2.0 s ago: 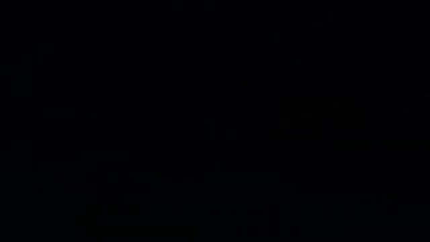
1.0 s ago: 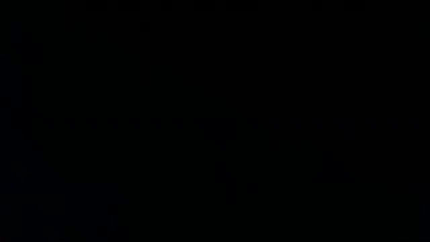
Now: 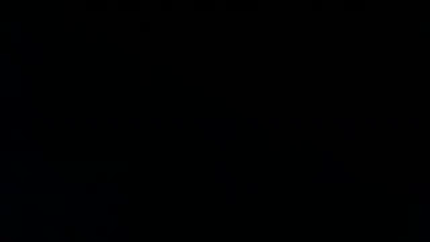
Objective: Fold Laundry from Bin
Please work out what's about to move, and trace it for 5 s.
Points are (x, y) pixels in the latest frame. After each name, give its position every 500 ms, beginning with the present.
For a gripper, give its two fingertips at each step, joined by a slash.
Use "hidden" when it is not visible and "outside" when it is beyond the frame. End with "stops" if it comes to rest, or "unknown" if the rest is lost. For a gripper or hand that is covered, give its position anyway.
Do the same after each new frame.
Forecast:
dark blue jeans: (215, 121) (215, 121) (215, 121) (215, 121) (215, 121) (215, 121) (215, 121) (215, 121) (215, 121) (215, 121) (245, 104)

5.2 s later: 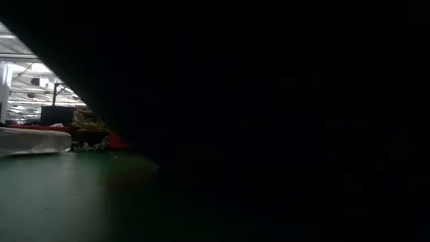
dark blue jeans: (262, 94) (273, 93) (284, 95) (294, 105) (298, 123) (301, 127) stops
left gripper: outside outside outside (205, 55)/(210, 52) (211, 95)/(215, 92) (212, 105)/(219, 101) (224, 81)/(229, 76) (209, 72)/(216, 67) (181, 93)/(191, 90) (175, 112)/(186, 109) (200, 94)/(208, 91)
right gripper: outside outside outside outside outside outside outside outside (336, 58)/(345, 61) (352, 76)/(363, 78) (342, 58)/(354, 62)

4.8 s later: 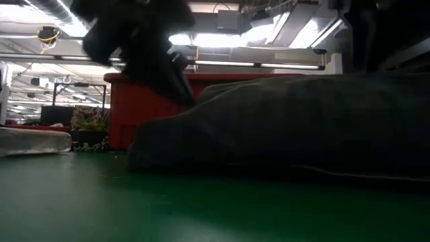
dark blue jeans: (301, 130) (301, 130) (300, 138) stops
left gripper: (186, 106)/(196, 104) (222, 75)/(227, 71) (215, 111)/(224, 108) (215, 112)/(224, 109) (215, 108)/(223, 105) (214, 84)/(222, 80) (213, 61)/(220, 55) (213, 46)/(219, 40) stops
right gripper: (356, 71)/(369, 73) (320, 40)/(331, 45) (341, 104)/(356, 106) (343, 105)/(358, 107) (347, 102)/(362, 104) (360, 84)/(373, 83) (373, 66)/(385, 62) (380, 69)/(393, 67) (373, 96)/(385, 98) (382, 101)/(392, 101) (395, 103)/(408, 101)

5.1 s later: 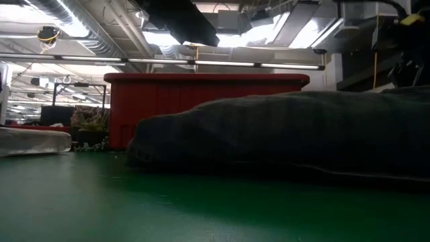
dark blue jeans: (299, 137) (299, 135) (295, 135) (291, 135) (289, 130) (289, 118) (289, 106) (288, 96) (285, 88) (283, 86) (286, 101)
left gripper: (213, 46)/(219, 40) (213, 47)/(219, 41) (208, 71)/(217, 61) (204, 95)/(216, 82) (202, 102)/(215, 87) (204, 82)/(215, 71) (207, 62)/(214, 54) (205, 50)/(211, 44) (198, 48)/(204, 43) (195, 55)/(201, 50) (208, 91)/(214, 86)
right gripper: (398, 103)/(411, 101) (386, 124)/(400, 118) (382, 119)/(394, 115) (378, 114)/(389, 111) (375, 100)/(385, 98) (373, 72)/(382, 70) (371, 44)/(379, 41) (364, 27)/(372, 25) (350, 28)/(358, 27) (339, 36)/(347, 36) (341, 65)/(350, 65)

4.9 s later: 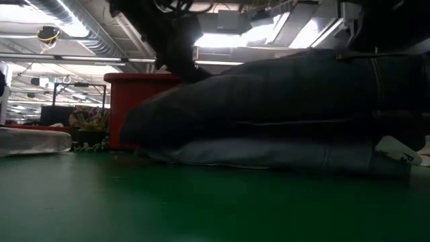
dark blue jeans: (286, 101) (287, 103) (289, 104) (290, 105) (289, 106) (289, 109) (289, 115) (289, 113) (289, 111) (289, 118) (289, 116)
left gripper: (208, 89)/(214, 85) (205, 95)/(215, 89) (202, 101)/(215, 93) (204, 84)/(215, 78) (200, 73)/(208, 69) (190, 91)/(198, 87) (187, 119)/(198, 115) (196, 103)/(208, 99) (204, 87)/(218, 83) (200, 113)/(216, 110) (197, 116)/(213, 114)
right gripper: (341, 63)/(349, 63) (342, 72)/(354, 71) (344, 82)/(358, 80) (347, 74)/(361, 73) (328, 66)/(339, 68) (303, 77)/(312, 80) (303, 100)/(315, 102) (288, 88)/(298, 90) (273, 76)/(282, 78) (269, 104)/(282, 107) (273, 96)/(289, 100)

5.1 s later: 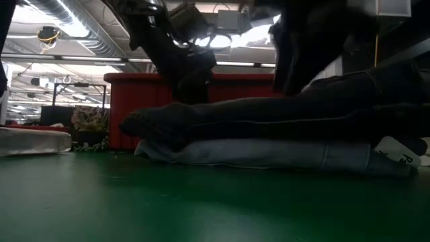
dark blue jeans: (289, 115) (289, 115) (294, 118) (299, 122) (302, 124) stops
light blue folded jeans: (277, 154) (277, 154) (285, 154) (293, 155) (299, 155) stops
left gripper: (196, 116)/(212, 113) (198, 85)/(210, 82) (194, 97)/(204, 94) (189, 109)/(198, 106) (185, 118)/(193, 115) (185, 115)/(193, 113) (184, 113)/(192, 110) (182, 124)/(191, 122) (189, 73)/(200, 70) (193, 44)/(204, 41) (191, 65)/(203, 61)
right gripper: (274, 92)/(290, 96) (296, 55)/(314, 60) (315, 77)/(332, 80) (334, 98)/(350, 101) (349, 115)/(364, 117) (346, 110)/(360, 112) (343, 106)/(357, 108) (349, 109)/(362, 111) (342, 100)/(356, 104) (325, 87)/(339, 92) (311, 78)/(321, 84)

